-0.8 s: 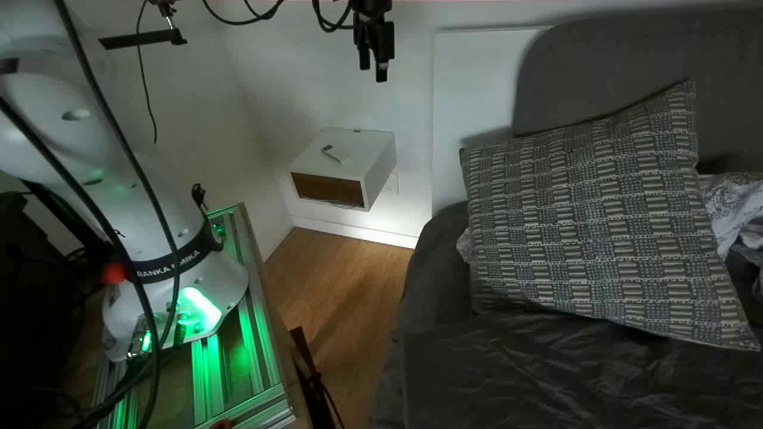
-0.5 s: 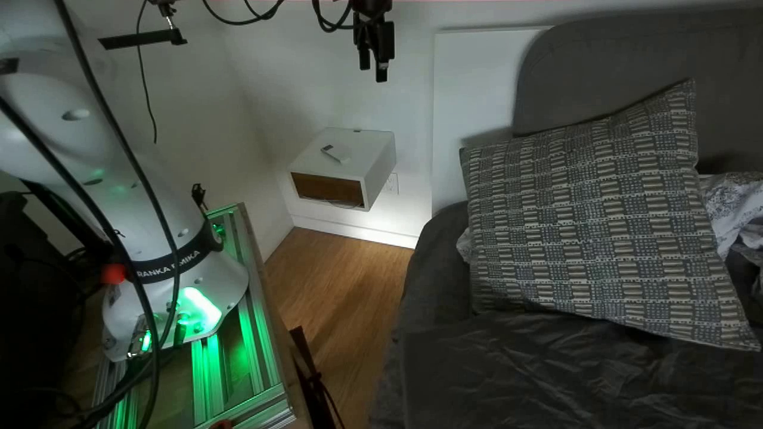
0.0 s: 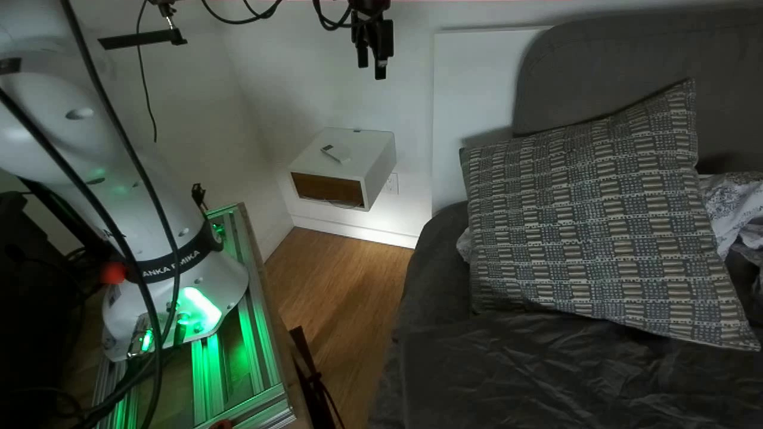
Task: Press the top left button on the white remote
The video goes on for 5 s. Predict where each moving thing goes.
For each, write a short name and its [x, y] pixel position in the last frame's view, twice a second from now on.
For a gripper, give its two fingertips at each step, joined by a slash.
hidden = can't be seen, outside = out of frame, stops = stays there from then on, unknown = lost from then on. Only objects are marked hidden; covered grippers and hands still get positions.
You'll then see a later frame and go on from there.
gripper: [381, 79]/[365, 68] [353, 80]/[335, 70] [336, 111]/[320, 99] [339, 111]/[323, 99] [334, 122]/[320, 113] [320, 133]/[316, 130] [322, 139]/[322, 139] [322, 143]/[322, 143] [323, 147]/[323, 147] stops

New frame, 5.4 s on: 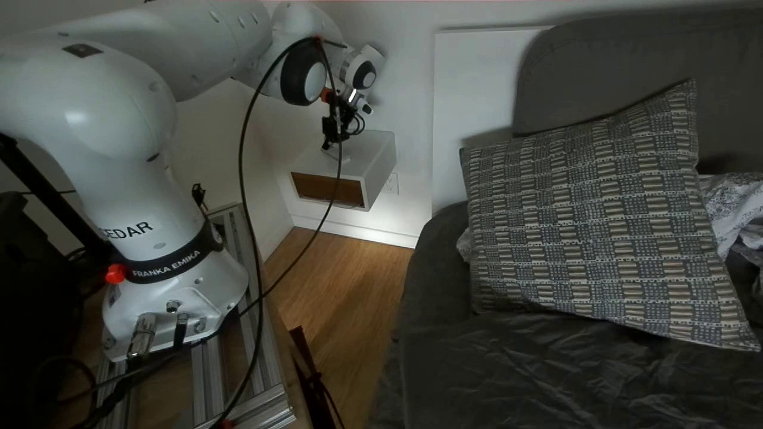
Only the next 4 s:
gripper: [325, 151]/[325, 150] [326, 152]/[326, 151] [328, 151]/[328, 151] [328, 151]/[328, 151] [327, 153]/[327, 153] [328, 145]/[328, 145] [329, 129]/[325, 127] [335, 122]/[320, 116] unknown

